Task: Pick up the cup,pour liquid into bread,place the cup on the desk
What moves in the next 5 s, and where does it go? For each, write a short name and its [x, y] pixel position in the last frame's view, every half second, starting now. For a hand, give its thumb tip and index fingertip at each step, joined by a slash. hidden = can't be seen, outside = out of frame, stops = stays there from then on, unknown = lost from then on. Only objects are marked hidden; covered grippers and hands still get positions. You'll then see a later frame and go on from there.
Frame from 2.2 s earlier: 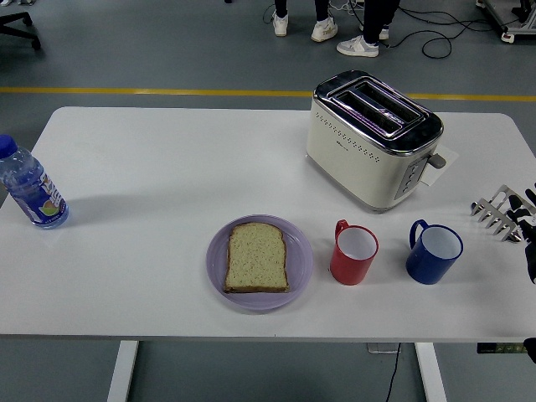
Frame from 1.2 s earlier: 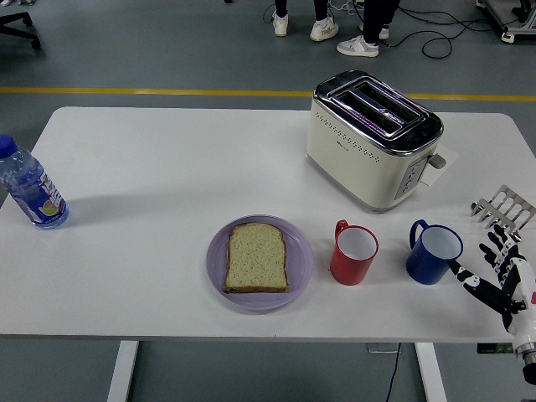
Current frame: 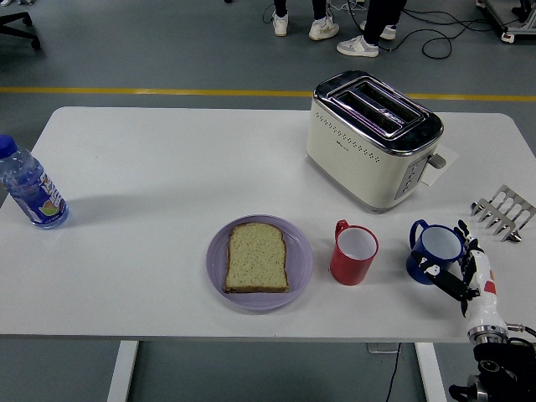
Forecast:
blue mug: [434, 253] [434, 253] [435, 252] [437, 252] [438, 251] [439, 249] [447, 242] [465, 222] [473, 198] [443, 184] [385, 174]
right robot hand: [413, 253]/[460, 221] [409, 255]/[456, 224] [409, 254]/[459, 225] [411, 254]/[460, 226] [412, 253]/[458, 228] [413, 252]/[457, 230] [420, 244]/[464, 222] [435, 225]/[482, 201] [441, 205]/[490, 175] [414, 198]/[458, 159] [364, 196]/[394, 146]

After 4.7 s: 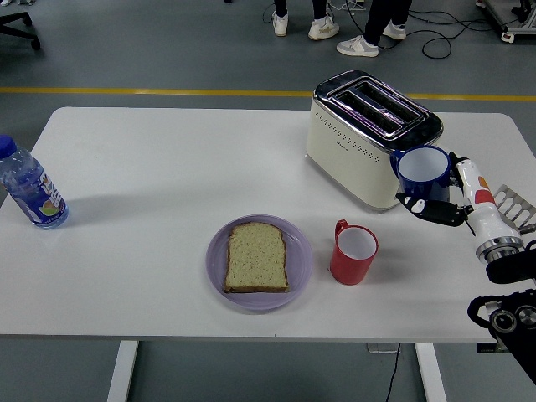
blue mug: [423, 178] [359, 171] [319, 173] [307, 181] [302, 178] [307, 189] [329, 165] [378, 134] [435, 129] [471, 146] [465, 189]
right robot hand: [397, 195]/[436, 151] [342, 197]/[365, 142] [312, 201]/[312, 147] [311, 204]/[291, 157] [313, 199]/[281, 160] [321, 210]/[284, 176] [331, 188]/[315, 142] [358, 158]/[381, 104] [404, 141]/[454, 104] [436, 155]/[497, 130] [432, 198]/[487, 173]

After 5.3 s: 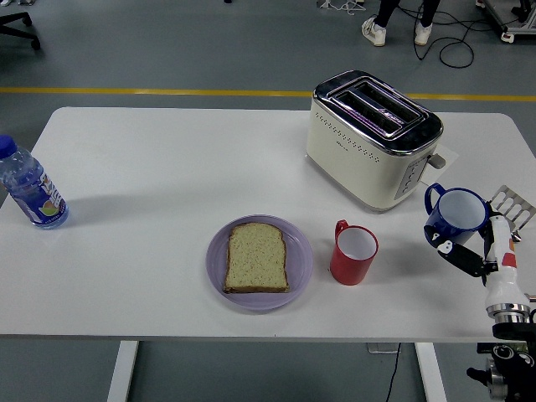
blue mug: [456, 218] [446, 235] [443, 243] [441, 248] [440, 248] [439, 251] [439, 253] stops
right robot hand: [425, 228]/[474, 200] [419, 243]/[464, 217] [416, 251]/[463, 225] [415, 256]/[461, 224] [414, 258]/[455, 215] [412, 263]/[454, 216] [413, 259]/[458, 211] [414, 243]/[463, 193] [428, 202]/[486, 150] [450, 169]/[492, 131] [465, 168]/[466, 142]

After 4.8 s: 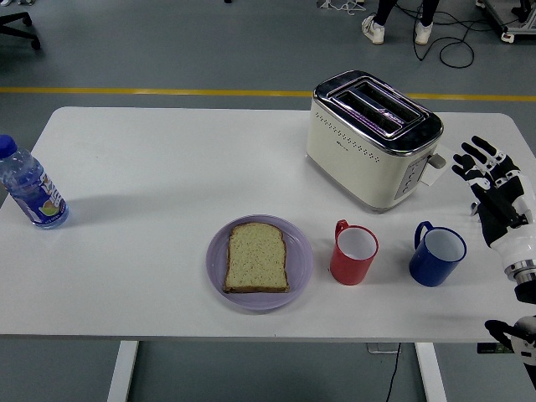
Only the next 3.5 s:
right robot hand: [463, 157]/[473, 137] [469, 186]/[456, 149] [478, 188]/[464, 155] [508, 184]/[491, 155] [526, 174]/[516, 165] [534, 184]/[525, 178] [534, 186]/[525, 180] [534, 189]/[525, 183]

